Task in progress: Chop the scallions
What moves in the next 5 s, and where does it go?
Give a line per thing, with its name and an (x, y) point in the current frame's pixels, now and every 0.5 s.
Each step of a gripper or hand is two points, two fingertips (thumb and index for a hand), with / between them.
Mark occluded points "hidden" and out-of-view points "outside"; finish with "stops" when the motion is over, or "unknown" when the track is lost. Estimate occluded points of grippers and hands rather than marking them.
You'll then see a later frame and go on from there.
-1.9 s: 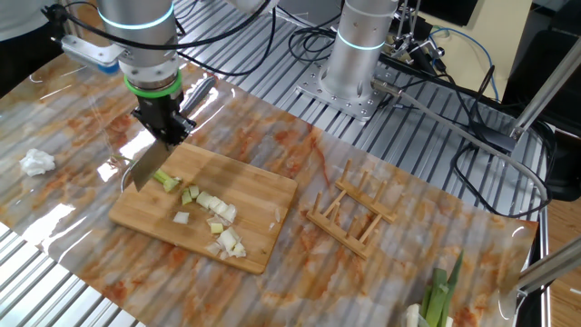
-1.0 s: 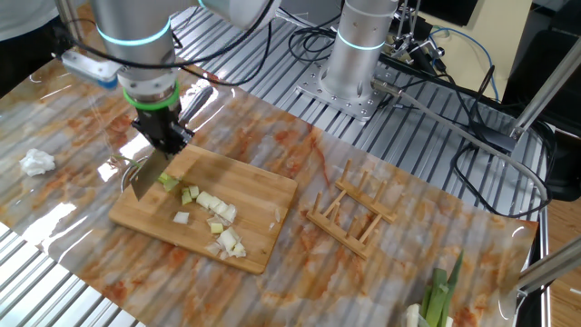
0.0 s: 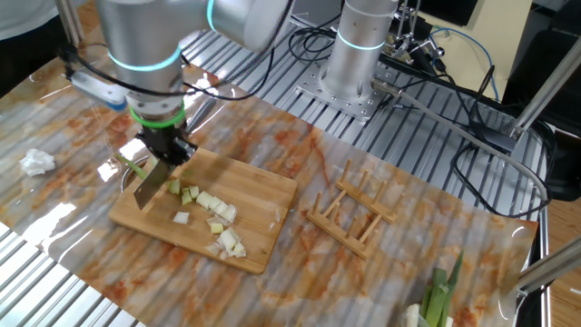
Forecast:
steel cleaver knife: (170, 156) (169, 151) (166, 158) (163, 166) (160, 173) (157, 181) (154, 188) (152, 195) (150, 203) (150, 217) (150, 228)
light green scallion chunk: (173, 186) (173, 186) (174, 188) (175, 189) (176, 190) (177, 192) (178, 193) (179, 194) (180, 196) (181, 202) (182, 207)
gripper: (173, 167)/(172, 167) (174, 160)/(174, 160) (169, 154)/(168, 154) (164, 153)/(163, 153) (163, 166)/(162, 166) (161, 169)/(160, 168) (159, 177)/(158, 177) (156, 194)/(156, 194) (154, 216)/(154, 215) (154, 231)/(154, 231) (154, 237)/(154, 237)

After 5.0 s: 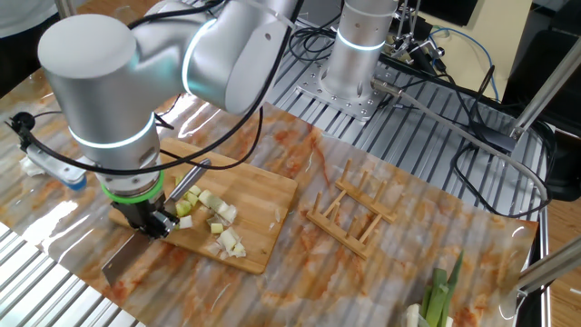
steel cleaver knife: (150, 228) (153, 213) (168, 163) (195, 141) (204, 150) (211, 151) (215, 154) (216, 155) (217, 157) (221, 163) (211, 183)
green scallion stalk: hidden hidden (122, 168) (122, 168) (122, 168) (120, 176) (127, 182) (150, 177) (168, 174) (166, 174) (147, 162)
human hand: outside outside outside outside (85, 96)/(79, 110) (119, 149)/(118, 163) (128, 146)/(125, 158) (134, 140)/(134, 153) (133, 141)/(142, 162) outside outside
gripper: (154, 237)/(154, 236) (155, 235)/(154, 234) (168, 183)/(167, 182) (194, 151)/(193, 151) (202, 164)/(202, 164) (210, 163)/(210, 163) (217, 165)/(217, 165) (218, 167)/(218, 166) stops

